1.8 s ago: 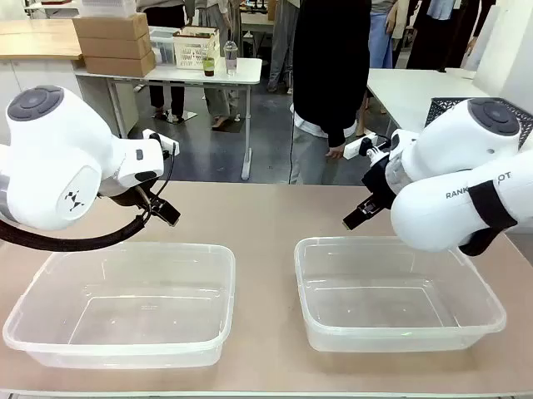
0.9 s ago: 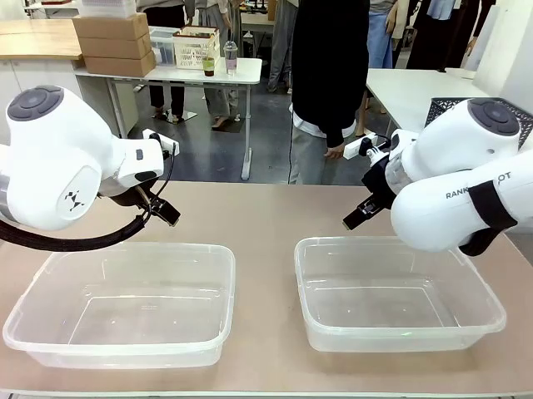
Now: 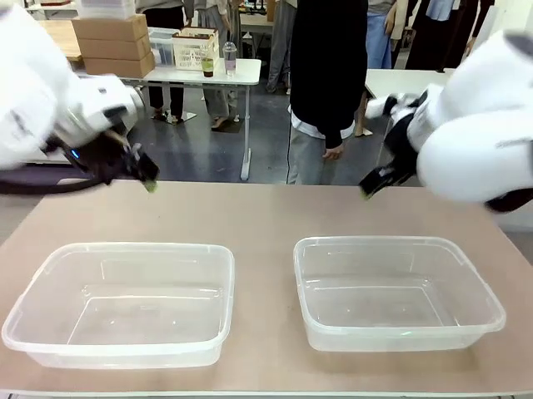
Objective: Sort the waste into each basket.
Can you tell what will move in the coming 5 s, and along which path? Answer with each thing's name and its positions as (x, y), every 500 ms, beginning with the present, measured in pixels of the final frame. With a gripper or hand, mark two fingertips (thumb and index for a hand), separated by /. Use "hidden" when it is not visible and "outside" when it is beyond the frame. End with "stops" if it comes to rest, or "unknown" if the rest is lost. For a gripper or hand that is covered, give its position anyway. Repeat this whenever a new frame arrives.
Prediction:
dark gray perforated basket: hidden hidden hidden (475, 138) (457, 181) (453, 205) (453, 205) (453, 205) hidden hidden hidden
crushed red can: hidden hidden hidden (491, 133) (465, 181) (456, 209) (456, 209) hidden hidden hidden hidden
crushed red can: hidden hidden hidden (459, 128) (454, 168) (455, 193) (466, 191) (490, 186) hidden hidden hidden
crushed black and lime can: hidden hidden hidden hidden (481, 199) (471, 228) (472, 227) (475, 226) hidden hidden hidden
hand on the left: outside outside outside (262, 165)/(260, 171) (274, 172)/(273, 178) (299, 170)/(295, 177) (368, 181)/(363, 192) (452, 204)/(448, 219) outside outside outside
hand on the right: (323, 156)/(331, 160) (370, 138)/(378, 139) (416, 119)/(425, 118) (456, 112)/(466, 108) (467, 152)/(482, 149) (464, 167)/(480, 173) (461, 157)/(479, 173) (475, 166)/(498, 183) outside outside outside
robot's left gripper: (156, 194)/(118, 185) (158, 166)/(116, 165) (142, 144)/(115, 159) (19, 44)/(48, 107) (22, 53)/(50, 115) (20, 53)/(47, 115) (44, 96)/(45, 145) (15, 250)/outside (12, 244)/outside (48, 249)/outside (63, 241)/(5, 256)
robot's right gripper: (394, 186)/(361, 199) (428, 172)/(389, 186) (451, 166)/(419, 153) outside (528, 133)/(530, 74) outside (481, 147)/(467, 94) (314, 261)/(267, 238) (300, 277)/(249, 261) (280, 305)/(224, 304) (267, 292)/(214, 289)

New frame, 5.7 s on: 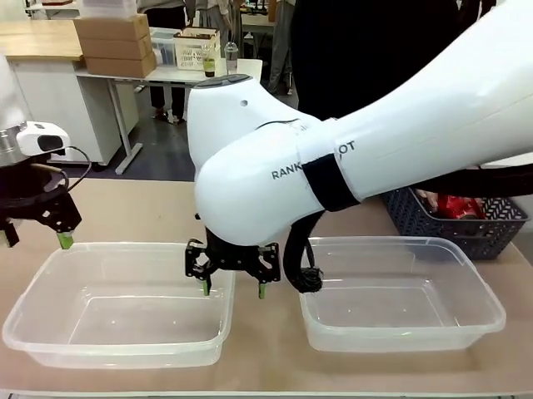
large clear plastic bin: (122, 303) (122, 303) (122, 303) (122, 301) (122, 295) (122, 289) (131, 272) (147, 248) (162, 224) (235, 214) (265, 215)
crushed red can: (458, 207) (454, 206) (450, 206) (447, 205) (447, 202) (447, 200) (447, 198) (446, 197) (445, 196) (447, 193) (447, 190)
crushed red can: (472, 204) (470, 204) (468, 204) (466, 204) (466, 204) (466, 204) (466, 208) (467, 214) (467, 220) stops
hand on the left: (438, 199)/(435, 209) outside outside outside outside (448, 185)/(436, 189) (443, 179)/(433, 186) (434, 171)/(426, 181) (425, 162)/(420, 175) (462, 188)/(460, 202) (455, 194)/(455, 208)
hand on the right: outside outside outside (458, 176)/(475, 188) (459, 181)/(476, 193) (459, 186)/(477, 198) (457, 191)/(478, 203) (454, 196)/(480, 209) (450, 200)/(482, 214) (461, 183)/(481, 199) (458, 182)/(469, 196)
robot's left gripper: (66, 248)/(17, 244) (79, 263)/(33, 260) (80, 262)/(34, 258) (68, 274)/(56, 273) (70, 270)/(56, 268) (67, 267)/(64, 266) (57, 227)/(54, 227) (57, 216)/(54, 216) (86, 205)/(84, 206) (163, 193)/(161, 193) (185, 195)/(182, 195)
robot's right gripper: (259, 297)/(210, 292) (253, 297)/(205, 291) (247, 301)/(212, 297) (240, 302)/(220, 301) (230, 301)/(227, 300) (229, 295)/(226, 295) (245, 251)/(241, 251) (249, 230)/(245, 230) (271, 216)/(268, 216) (338, 208)/(335, 208) (360, 211)/(357, 211)

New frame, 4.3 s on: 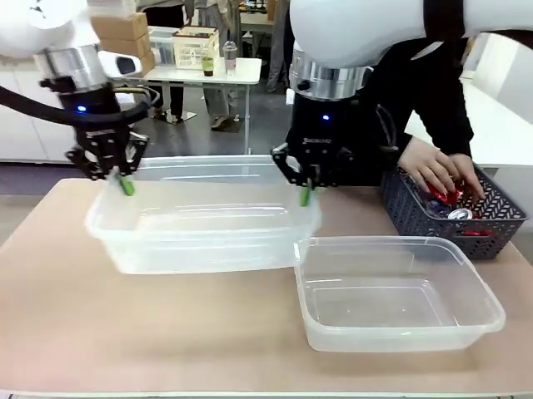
large clear plastic bin: (205, 214) (265, 215) stops
crushed red can: (445, 194) (449, 192) (443, 187) (417, 158) (321, 113) (262, 169) (231, 208) (222, 213) stops
crushed red can: (467, 220) (467, 220) (467, 218) (466, 218) (466, 218) (474, 210) (430, 165) (320, 122) (261, 156) (252, 214) (251, 214)
crushed black and lime can: hidden hidden hidden hidden hidden (471, 224) (471, 222) (471, 220) (477, 202) (458, 171) (319, 134)
hand on the left: (458, 176)/(455, 191) (462, 198)/(462, 212) (445, 187)/(445, 202) (420, 156)/(416, 167) (320, 103)/(312, 131) (285, 134)/(267, 147) (327, 137)/(321, 144) (313, 115)/(307, 130) (291, 113)/(279, 130) (302, 117)/(286, 138) (295, 105)/(273, 153)
hand on the right: (456, 183)/(483, 199) (463, 183)/(475, 198) (452, 182)/(461, 193) (439, 155)/(447, 166) (441, 188)/(468, 198) (449, 200)/(478, 211) (423, 154)/(432, 166) (437, 165)/(444, 177) (465, 184)/(486, 191) (467, 168)/(494, 170) (441, 144)/(454, 154)
robot's left gripper: (132, 194)/(129, 194) (188, 192)/(185, 192) (183, 194)/(180, 194) stops
robot's right gripper: (309, 205)/(306, 204) (361, 213)/(358, 213) stops

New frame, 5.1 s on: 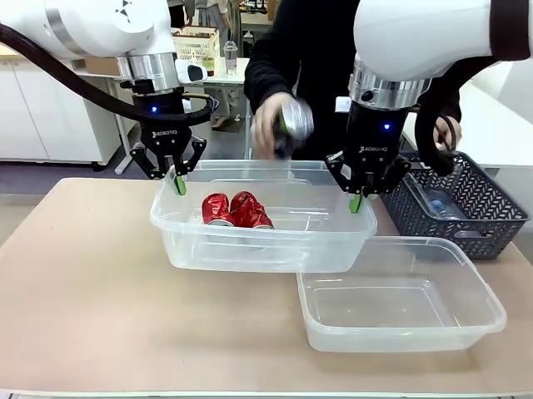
large clear plastic bin: (263, 215) (263, 215) (263, 215) (259, 196) (260, 175) (260, 168) (260, 168) stops
crushed red can: (218, 213) (218, 213) (218, 213) (217, 195) (221, 175) (222, 167) (222, 167) stops
crushed red can: (251, 214) (248, 214) (248, 214) (245, 195) (247, 175) (247, 168) stops
crushed black and lime can: (291, 127) (286, 209) (288, 214) (281, 197) (280, 177) (280, 169) stops
hand on the left: (294, 103)/(271, 155) (296, 159)/(282, 165) (315, 151)/(323, 158) (252, 119)/(261, 148) (215, 116)/(223, 152) (201, 116)/(208, 154) (202, 118)/(208, 155) (204, 120)/(209, 156) (212, 123)/(213, 157) (217, 126)/(214, 159) (215, 128)/(212, 161)
hand on the right: (436, 139)/(446, 150) (450, 147)/(456, 163) (456, 145)/(455, 157) (395, 123)/(394, 147) (342, 122)/(334, 156) (321, 123)/(311, 160) (322, 124)/(312, 160) (322, 125)/(313, 160) (320, 126)/(315, 161) (318, 128)/(315, 163) (315, 130)/(313, 165)
robot's left gripper: (183, 194)/(180, 194) (183, 194)/(180, 194) (183, 194)/(180, 195) (185, 178)/(183, 178) (193, 153)/(191, 153) (195, 155)/(193, 155) (195, 154)/(193, 155) (209, 149)/(177, 151) (209, 132)/(170, 135) (195, 135)/(153, 138) (196, 135)/(154, 138)
robot's right gripper: (358, 211)/(354, 211) (358, 211)/(354, 211) (358, 211)/(355, 211) (348, 193)/(345, 193) (338, 165)/(336, 165) (338, 165)/(336, 165) (338, 164)/(335, 164) (356, 157)/(323, 157) (382, 133)/(340, 125) (390, 142)/(348, 130) (387, 148)/(345, 137)

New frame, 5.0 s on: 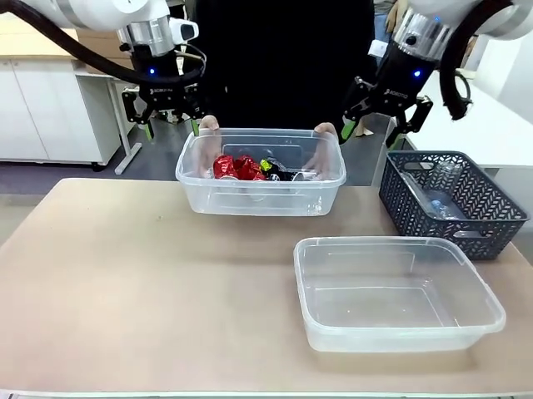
large clear plastic bin: (261, 172) (261, 175) (260, 170) (172, 181) (84, 193) (82, 196) stops
crushed red can: (225, 170) (225, 175) (226, 168) (172, 175) (118, 181) (117, 184) stops
crushed red can: (249, 170) (249, 175) (249, 168) (175, 182) (102, 196) (100, 199) stops
crushed black and lime can: (281, 172) (280, 175) (280, 170) (189, 190) (98, 209) (96, 212) stops
hand on the left: (215, 128)/(212, 161) (212, 133)/(211, 165) (211, 125)/(207, 158) (149, 138)/(152, 159) (87, 151)/(98, 160) outside outside (378, 102)/(386, 114) (458, 187)/(456, 211) (462, 185)/(458, 206) (457, 186)/(454, 206)
hand on the right: (315, 130)/(313, 165) (313, 131)/(310, 165) (316, 131)/(314, 164) (311, 135)/(302, 161) (305, 140)/(290, 158) (324, 160)/(319, 173) (344, 179)/(347, 187) (427, 160)/(459, 163) (458, 166)/(471, 179) (444, 165)/(461, 183) (436, 165)/(456, 186)
robot's left gripper: (196, 135)/(154, 138) (196, 135)/(154, 138) (245, 109)/(200, 118) (298, 166)/(250, 177) (306, 159)/(257, 173) (341, 249)/(293, 272) (340, 250)/(292, 272) (326, 271)/(278, 279) (329, 278)/(284, 286) (316, 284)/(289, 288) (306, 290)/(302, 290)
robot's right gripper: (387, 148)/(345, 137) (388, 146)/(346, 135) outside/(485, 127) outside outside outside/(495, 299) outside/(484, 290) (490, 266)/(441, 255) (499, 282)/(451, 282) (481, 292)/(468, 293) (479, 298)/(478, 298)

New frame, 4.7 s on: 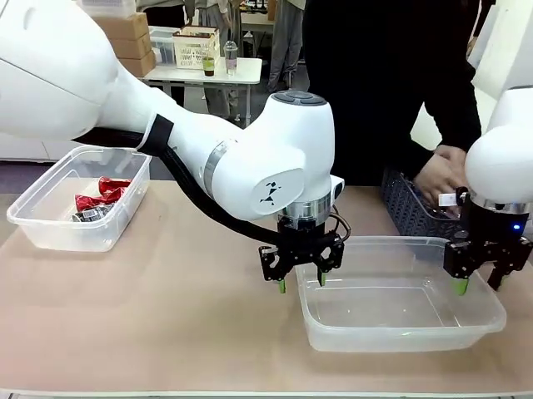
smaller clear plastic bin: (397, 293) (400, 297) (403, 301) (405, 302) (400, 293) (374, 273) (281, 224) (266, 220) (274, 217) stops
clear plastic bottle with blue cap: (438, 206) (436, 207) (434, 208) (433, 209) (433, 209) (433, 208) (433, 206) (433, 206) (433, 206) (433, 206) (431, 196)
clear plastic bottle with purple cap: hidden hidden hidden (446, 197) (451, 211) (456, 211) (456, 209) (457, 210) (453, 204) (458, 209) (460, 144)
hand on the left: (463, 184)/(458, 204) (453, 187)/(452, 207) (443, 190)/(445, 210) (436, 191)/(441, 211) (442, 183)/(445, 204) (450, 185)/(450, 204) (430, 185)/(426, 199) (436, 177)/(439, 200) (437, 184)/(439, 206) (418, 175)/(417, 192) (426, 157)/(420, 173)
hand on the right: (438, 165)/(456, 185) (434, 165)/(456, 187) (431, 166)/(456, 190) (429, 167)/(454, 192) (431, 169)/(449, 190) (454, 171)/(473, 178) (441, 172)/(456, 198) (449, 170)/(464, 190) (445, 162)/(457, 178) (438, 190)/(456, 206) (444, 140)/(465, 153)
robot's left gripper: (309, 288)/(297, 289) (311, 289)/(297, 291) (305, 290)/(303, 291) (296, 285)/(294, 285) (283, 279)/(280, 280) (275, 266)/(273, 266) (186, 208)/(184, 208) (179, 212)/(176, 212) (190, 211)/(188, 212) stops
robot's right gripper: (495, 291)/(460, 293) (484, 298)/(473, 298) (481, 300)/(478, 300) (497, 316)/(494, 316) (492, 300)/(489, 300) (471, 283)/(468, 282) (371, 241)/(369, 240) (352, 226)/(350, 226) (359, 221)/(356, 221) stops

